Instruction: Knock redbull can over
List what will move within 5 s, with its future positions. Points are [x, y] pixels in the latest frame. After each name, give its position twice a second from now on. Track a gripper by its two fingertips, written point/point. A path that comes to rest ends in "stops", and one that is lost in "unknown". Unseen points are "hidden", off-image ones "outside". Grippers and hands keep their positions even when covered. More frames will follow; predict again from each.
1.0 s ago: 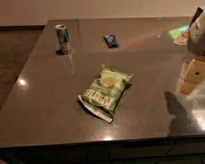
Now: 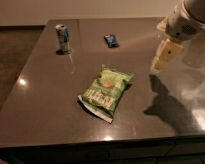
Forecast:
blue and silver Red Bull can: [63, 39] [63, 39] [63, 39] [63, 39] [63, 39] [63, 39] [63, 39] [65, 38] [67, 38] [75, 38] [80, 43]
robot gripper: [154, 71]/[158, 27] [131, 62]/[138, 26] [107, 53]/[117, 25] [87, 46]/[98, 24] [70, 45]/[83, 24] [62, 44]/[74, 25] [54, 44]/[67, 26] [57, 41]/[66, 29] [60, 37]/[66, 31] [68, 39]/[73, 32] [75, 47]/[79, 38]

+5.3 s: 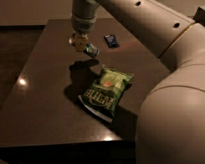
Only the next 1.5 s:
blue and silver Red Bull can: [84, 46] [87, 52] [89, 58] [91, 62]
robot gripper: [79, 52]/[83, 42] [85, 60]/[85, 49] [90, 67]/[87, 55] [94, 72]/[88, 60]

